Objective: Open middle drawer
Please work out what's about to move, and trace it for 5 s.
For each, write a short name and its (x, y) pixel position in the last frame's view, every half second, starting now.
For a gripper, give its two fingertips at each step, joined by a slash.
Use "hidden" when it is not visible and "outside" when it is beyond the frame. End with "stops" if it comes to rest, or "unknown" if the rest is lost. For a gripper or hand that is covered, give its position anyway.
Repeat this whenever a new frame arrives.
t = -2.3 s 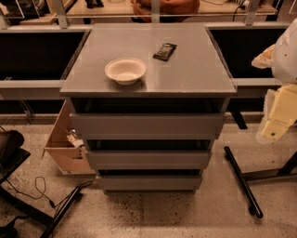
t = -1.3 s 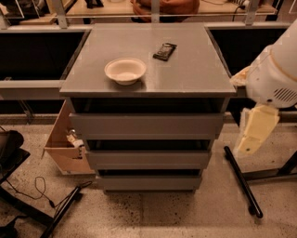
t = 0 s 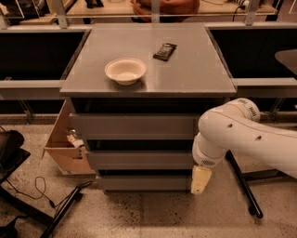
gray drawer: (148, 158) (148, 158) (148, 158) (148, 158) (148, 158) (148, 158) (148, 160) (148, 163) (148, 168) stops
robot gripper: (196, 193)/(194, 186) (190, 194)/(188, 186) (183, 194)/(182, 186) (179, 193)/(177, 184) (178, 191)/(176, 181) (175, 186)/(174, 169) (174, 179)/(173, 167) (175, 174)/(174, 170) (175, 178)/(175, 175) stops

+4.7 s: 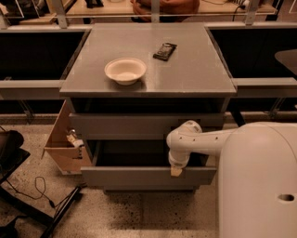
gray drawer: (148, 167) (148, 167) (148, 167) (148, 167) (148, 167) (148, 173) (148, 181) (148, 181) (149, 184) (149, 187) (149, 190)
robot gripper: (175, 176)/(175, 173) (175, 178)/(174, 171) (173, 182)/(173, 166) (173, 189)/(172, 171) (173, 196)/(172, 176) (173, 205)/(172, 188) (174, 209)/(174, 205) (177, 209)/(176, 206) (180, 213)/(180, 210) (185, 220)/(184, 216) (193, 230)/(191, 224)

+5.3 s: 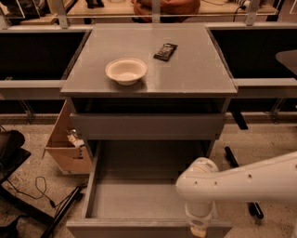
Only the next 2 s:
robot gripper: (198, 236)/(196, 229) (202, 236)/(199, 234) (203, 236)/(199, 233) (205, 236)/(200, 225) (207, 232)/(203, 210)

